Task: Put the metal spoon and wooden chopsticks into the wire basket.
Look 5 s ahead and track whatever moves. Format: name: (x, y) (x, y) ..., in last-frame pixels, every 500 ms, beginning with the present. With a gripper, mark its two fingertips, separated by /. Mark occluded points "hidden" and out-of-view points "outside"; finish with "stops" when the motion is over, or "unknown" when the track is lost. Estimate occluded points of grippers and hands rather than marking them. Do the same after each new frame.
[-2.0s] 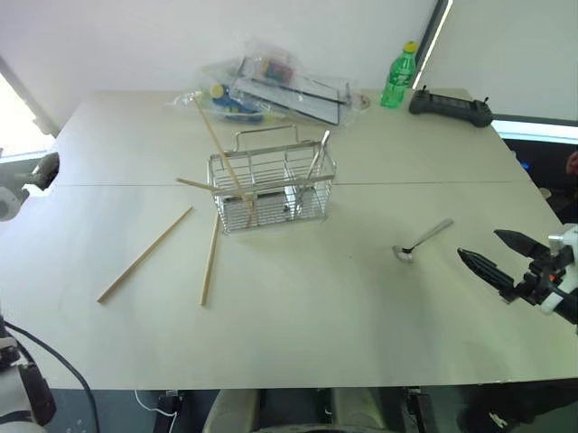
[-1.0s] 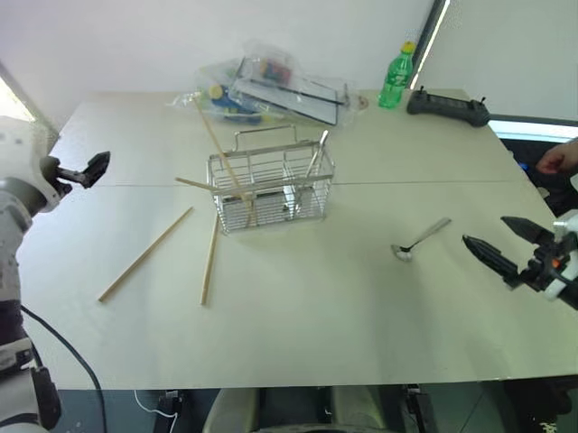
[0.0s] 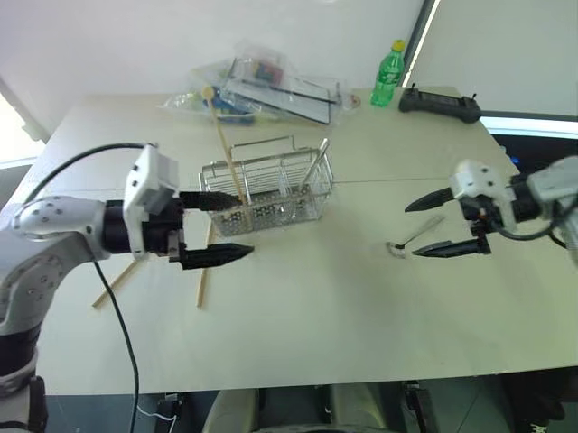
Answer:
metal spoon: (414, 237) (415, 237) (412, 235) (412, 235) (412, 235) (412, 235) (411, 235) (409, 234) (407, 233) (401, 225) (400, 224)
wooden chopstick: (210, 198) (210, 169) (199, 165) (201, 158) (201, 176) (204, 189) (203, 190) (200, 191) stops
wire basket: (266, 190) (264, 176) (262, 182) (264, 184) (261, 182) (259, 182) (259, 182) (256, 183) stops
left gripper: (255, 248)/(242, 201) (227, 206)/(206, 169) (226, 187)/(203, 151) (229, 188)/(208, 151) (177, 151)/(148, 91) (236, 233)/(232, 168) (275, 274)/(278, 221) (278, 269)/(280, 216) (280, 264)/(281, 211) (281, 255)/(280, 203) (279, 246)/(277, 193)
right gripper: (412, 253)/(405, 210) (393, 251)/(382, 211) (396, 250)/(390, 209) (395, 250)/(389, 209) (396, 250)/(390, 211) (401, 252)/(393, 214) (409, 255)/(398, 221) (403, 248)/(399, 227) (397, 241)/(400, 233) (397, 246)/(393, 226) (392, 244)/(385, 221)

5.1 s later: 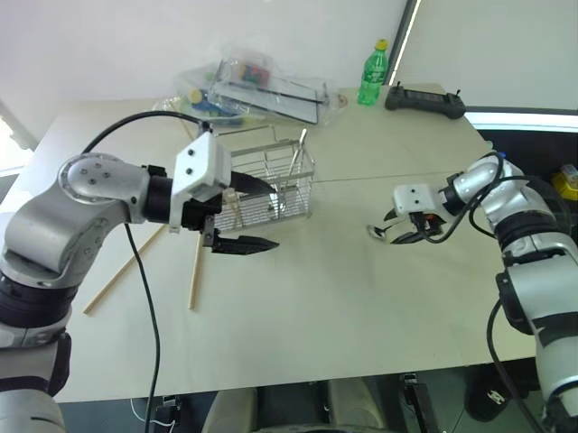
metal spoon: (400, 224) (399, 226) (393, 204) (386, 178) (379, 152) (352, 143) (322, 154) (297, 163) (296, 166) (299, 168) (304, 168)
left gripper: (279, 244)/(276, 191) (278, 245)/(274, 191) (274, 218)/(265, 164) (269, 182)/(252, 130) (264, 146)/(240, 95) (257, 142)/(232, 91) (250, 140)/(223, 89) (236, 122)/(207, 77) (193, 35)/(159, 22) (115, 71)/(78, 48) (131, 187)/(106, 148)
right gripper: (390, 243)/(383, 220) (381, 230)/(380, 224) (379, 207)/(379, 203) (377, 181)/(377, 177) (376, 155)/(376, 151) (345, 134)/(353, 124) (311, 131)/(326, 114) (293, 127)/(314, 100) (340, 115)/(361, 73) (366, 190)/(375, 140) (359, 260)/(363, 209)

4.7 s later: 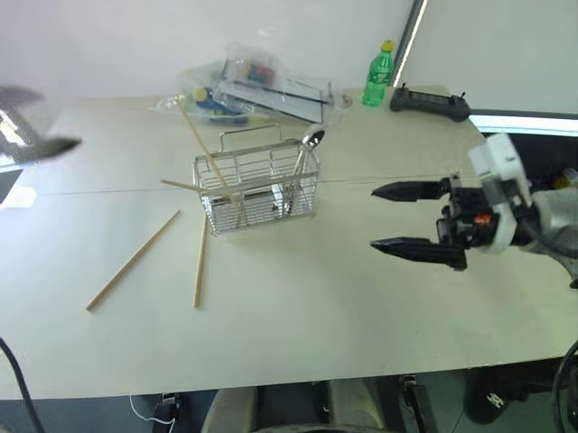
wooden chopstick: (134, 260) (135, 258) (134, 259) (135, 257) (122, 179) (108, 101) (127, 67) (177, 100) (226, 132) (246, 145) (246, 145)
left gripper: (81, 142)/(43, 96) (163, 217)/(148, 183) (186, 212)/(165, 188) (184, 221)/(164, 197) (138, 129)/(125, 115) (92, 37)/(85, 33) (99, 0)/(88, 0) (147, 0)/(123, 0) (196, 0)/(158, 0) (188, 31)/(145, 25) (144, 84)/(100, 68)
right gripper: (370, 244)/(371, 193) (352, 271)/(357, 219) (342, 265)/(354, 218) (342, 278)/(354, 230) (344, 274)/(356, 227) (346, 271)/(357, 224) (347, 267)/(359, 221) (347, 263)/(360, 217) (348, 259)/(362, 214) (345, 258)/(359, 214) (341, 259)/(354, 215)

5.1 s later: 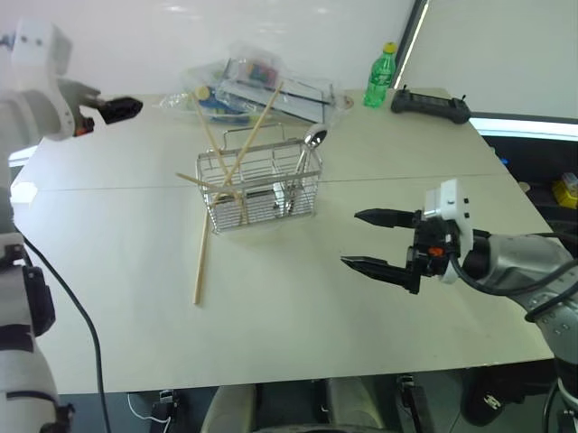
wooden chopstick: (202, 256) (202, 256) (202, 256) (202, 256) (202, 256) (200, 254) (188, 253) (167, 227) (141, 110) (177, 44) (205, 107)
left gripper: (143, 103)/(101, 92) (175, 182)/(151, 169) (196, 219)/(181, 206) (205, 225)/(192, 212) (211, 232)/(200, 220) (207, 235)/(200, 229) (199, 235)/(195, 231) (172, 210)/(168, 207) (137, 99)/(133, 96) (163, 4)/(154, 4) (204, 26)/(172, 21)
right gripper: (340, 258)/(353, 215) (331, 257)/(347, 216) (327, 259)/(345, 219) (327, 267)/(344, 226) (325, 270)/(343, 229) (324, 264)/(342, 225) (323, 262)/(343, 223) (326, 256)/(345, 216) (327, 250)/(343, 209) (329, 251)/(345, 211) (332, 248)/(349, 209)

